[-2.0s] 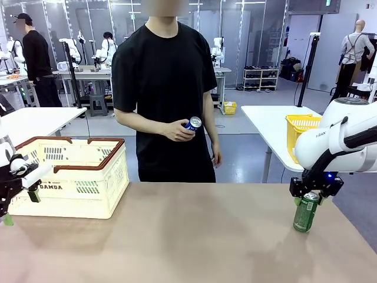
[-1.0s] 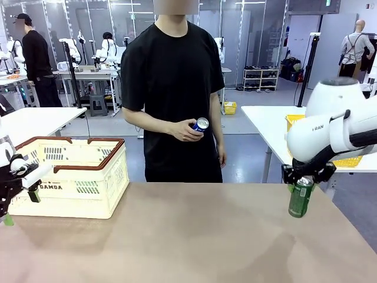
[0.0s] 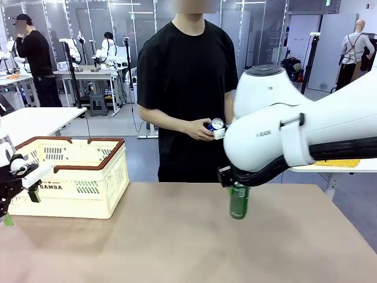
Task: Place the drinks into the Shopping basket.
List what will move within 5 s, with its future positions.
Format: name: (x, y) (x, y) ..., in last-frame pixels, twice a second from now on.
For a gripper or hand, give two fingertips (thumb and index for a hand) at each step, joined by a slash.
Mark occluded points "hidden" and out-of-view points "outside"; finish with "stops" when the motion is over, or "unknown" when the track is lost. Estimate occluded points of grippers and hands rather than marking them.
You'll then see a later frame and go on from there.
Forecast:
green drink can: (239, 199) (210, 203) (193, 205) (191, 208) stops
blue Pocari Sweat can: (213, 127) hidden hidden hidden hidden hidden hidden hidden hidden (218, 133) (219, 133)
hand on the left: (210, 120)/(214, 134) (211, 121)/(215, 135) (209, 123)/(214, 136) outside outside outside (214, 126)/(220, 137) (214, 126)/(220, 138) stops
robot's right gripper: (248, 187)/(232, 191) (213, 191)/(197, 197) (199, 194)/(185, 200) (196, 199)/(182, 205) (199, 198)/(180, 206) (201, 192)/(180, 203) (216, 186)/(196, 199) (267, 187)/(245, 201) (317, 202)/(291, 212) (320, 201)/(294, 209) (319, 201)/(293, 210)

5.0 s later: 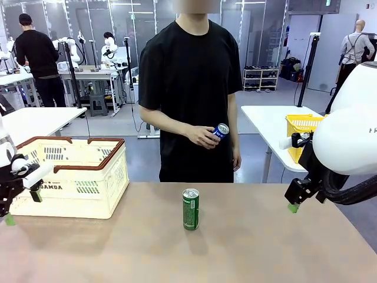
blue Pocari Sweat can: (219, 133) (218, 136) (214, 174) (211, 191) (207, 203) stops
hand on the left: (214, 129)/(220, 140) (214, 131)/(219, 143) (214, 166)/(213, 180) (211, 170)/(211, 182) (208, 166)/(211, 177) (206, 167)/(208, 177) (203, 170)/(204, 178) (199, 173)/(198, 180) (191, 174)/(190, 180) outside (168, 177)/(166, 183)
hand on the right: (234, 165)/(234, 171) (234, 165)/(234, 171) (234, 164)/(234, 170) (237, 161)/(237, 167) (240, 159)/(240, 165) (247, 150)/(246, 156) (254, 140)/(252, 146) (290, 111)/(288, 115) (321, 127)/(328, 129) (315, 114)/(326, 111) (287, 102)/(296, 108)
robot's left gripper: (11, 225)/(37, 203) (47, 216)/(75, 192) (113, 208)/(138, 187) (160, 197)/(183, 180) (162, 197)/(185, 182) (115, 212)/(143, 194) (92, 228)/(122, 207) (110, 219)/(139, 200) (157, 203)/(181, 187) (176, 193)/(198, 181) (183, 190)/(204, 179)

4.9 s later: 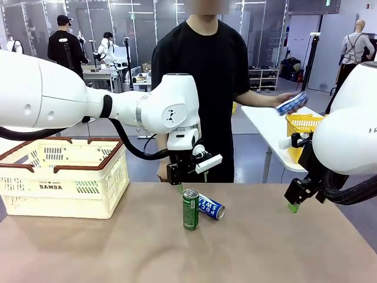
green drink can: (191, 209) (191, 209) (191, 209) (191, 209) (191, 209) (191, 209) (191, 209) (190, 205) (188, 180) (191, 156) (191, 150)
blue Pocari Sweat can: (292, 104) (253, 130) (234, 141) (223, 151) (217, 155) (214, 154) (212, 153) (214, 153) (221, 153) (231, 155) (241, 157)
hand on the left: (168, 177)/(167, 183) (167, 176)/(165, 182) (166, 175)/(165, 182) (155, 177)/(152, 182) (149, 177)/(147, 183) (148, 177)/(145, 183) (148, 177)/(145, 183) (149, 176)/(145, 183) (156, 178)/(152, 183) (165, 178)/(161, 183) (174, 178)/(170, 182)
hand on the right: (294, 97)/(304, 101) (259, 123)/(263, 136) (242, 137)/(242, 149) (225, 151)/(231, 157) (217, 156)/(225, 160) (213, 155)/(222, 159) (211, 154)/(220, 158) (214, 154)/(222, 158) (221, 154)/(228, 158) (231, 156)/(238, 159) (240, 159)/(249, 162)
robot's left gripper: (182, 190)/(204, 179) (183, 190)/(204, 179) (182, 193)/(204, 182) (181, 203)/(203, 193) (181, 207)/(202, 197) (184, 209)/(199, 202) (190, 208)/(194, 206) (184, 205)/(197, 199) (180, 180)/(195, 175) (184, 154)/(200, 149) (182, 148)/(198, 142)

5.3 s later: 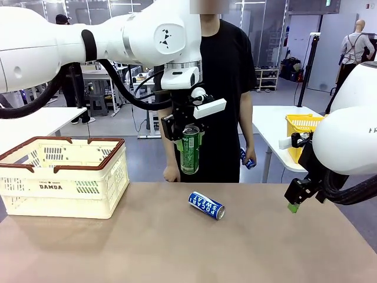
green drink can: (190, 149) (180, 135) (157, 115) (115, 93) (77, 104) (59, 129) (54, 139) (56, 142) (57, 145) (52, 156) (49, 166)
blue Pocari Sweat can: (247, 159) (247, 161) (245, 162) (240, 163) (235, 162) (232, 162) (233, 160) (239, 160) (246, 161) (251, 163) (255, 165)
hand on the left: (179, 178)/(175, 182) (179, 178)/(175, 182) (177, 178)/(173, 182) (173, 178)/(168, 182) (167, 178)/(163, 182) (163, 179)/(158, 182) (162, 179)/(157, 182) (168, 179)/(164, 182) (175, 179)/(171, 182) (180, 177)/(176, 182) (184, 176)/(180, 182)
hand on the right: (246, 160)/(255, 164) (246, 163)/(255, 167) (243, 165)/(254, 169) (238, 166)/(249, 169) (233, 165)/(244, 168) (231, 165)/(240, 166) (235, 163)/(242, 162) (240, 164)/(247, 163) (246, 165)/(254, 164) (250, 166)/(260, 167) (253, 168)/(263, 170)
robot's left gripper: (183, 149)/(199, 143) (181, 147)/(196, 141) (154, 113)/(168, 106) (109, 92)/(119, 83) (71, 107)/(80, 98) (53, 130)/(61, 121) (50, 142)/(58, 133) (52, 146)/(59, 137) (52, 147)/(60, 138) (47, 159)/(55, 151) (42, 167)/(50, 160)

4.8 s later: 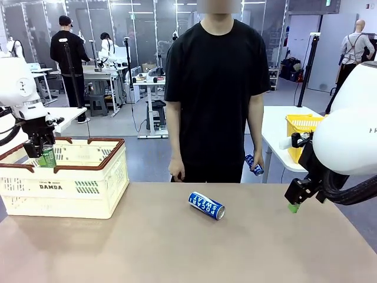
green drink can: (49, 164) (50, 169) (51, 175) (53, 178) stops
blue Pocari Sweat can: (254, 165) (255, 166) (255, 166) (251, 166) (245, 165) (239, 164) (236, 163) (237, 163) (239, 161) (240, 156) (241, 150)
hand on the left: (183, 176)/(180, 182) (184, 176)/(181, 182) (185, 176)/(182, 182) (181, 177)/(177, 182) (174, 178)/(170, 182) (167, 179)/(163, 182) stops
hand on the right: (253, 167)/(263, 169) (253, 168)/(263, 170) (254, 168)/(263, 171) (250, 168)/(260, 171) (244, 167)/(253, 170) (238, 166)/(248, 169) (234, 165)/(244, 168) (235, 165)/(245, 168) (239, 162)/(247, 167) (243, 152)/(248, 163) (246, 143)/(247, 158)
robot's left gripper: (43, 164)/(51, 157) (41, 169)/(49, 163) (43, 174)/(50, 168) (44, 178)/(53, 173) (46, 179)/(54, 174) (47, 179)/(56, 173) (45, 179)/(57, 171) (42, 177)/(56, 168) (39, 170)/(53, 161) (35, 166)/(50, 156) (35, 166)/(50, 157)

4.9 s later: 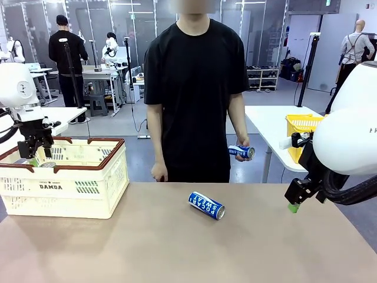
blue Pocari Sweat can: (242, 152) (239, 146) (237, 142) (237, 141) (238, 140) (239, 140) (241, 142) (242, 145) (252, 174) (257, 186) (262, 198)
hand on the right: (246, 144)/(248, 159) (243, 139)/(244, 154) (241, 135)/(242, 151) (241, 133)/(243, 150) (242, 131)/(245, 147) (243, 131)/(245, 148) (242, 134)/(247, 149) (243, 136)/(251, 149) (246, 166)/(261, 176) (246, 164)/(262, 173) (247, 163)/(262, 170)
robot's left gripper: (35, 166)/(50, 157) (35, 166)/(50, 157) (35, 158)/(50, 148) (28, 148)/(47, 138) outside/(29, 156) outside/(24, 178) outside/(31, 175) (79, 181)/(111, 172) (133, 180)/(160, 176) (147, 182)/(173, 180) (116, 182)/(146, 177)

